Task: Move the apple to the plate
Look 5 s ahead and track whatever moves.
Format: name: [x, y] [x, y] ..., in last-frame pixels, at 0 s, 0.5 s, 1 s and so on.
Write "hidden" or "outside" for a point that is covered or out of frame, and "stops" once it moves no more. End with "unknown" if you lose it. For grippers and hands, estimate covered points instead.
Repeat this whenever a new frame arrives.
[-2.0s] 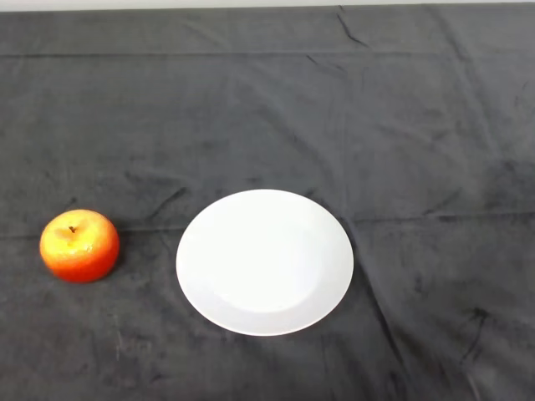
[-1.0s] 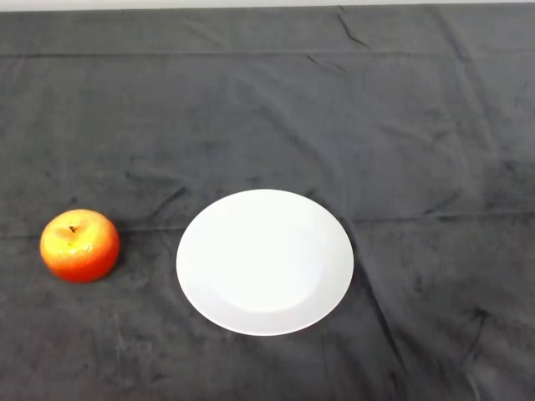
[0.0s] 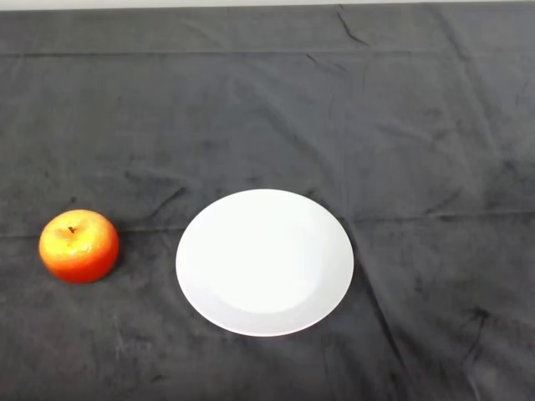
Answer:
red and yellow apple: [79, 246] [79, 246] [79, 246] [79, 246] [79, 246] [79, 246] [84, 236] [85, 191] [119, 164] [160, 161] [218, 183]
robot's left hand: outside outside outside [7, 231] [54, 242] [87, 236] [114, 233] [116, 190] [150, 165] [191, 162] [246, 189]

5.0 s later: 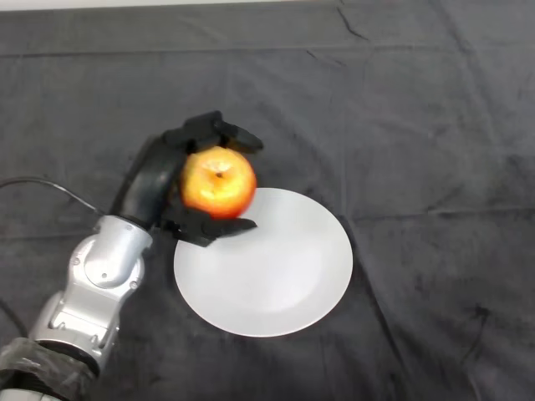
red and yellow apple: [218, 183] [250, 206] [268, 224] [280, 241] [283, 248] [274, 243] [276, 246] [282, 246] stops
robot's left hand: [246, 189] [277, 214] [294, 233] [304, 250] [306, 231] [293, 230] [261, 204] [210, 161] [135, 131] [33, 116] outside

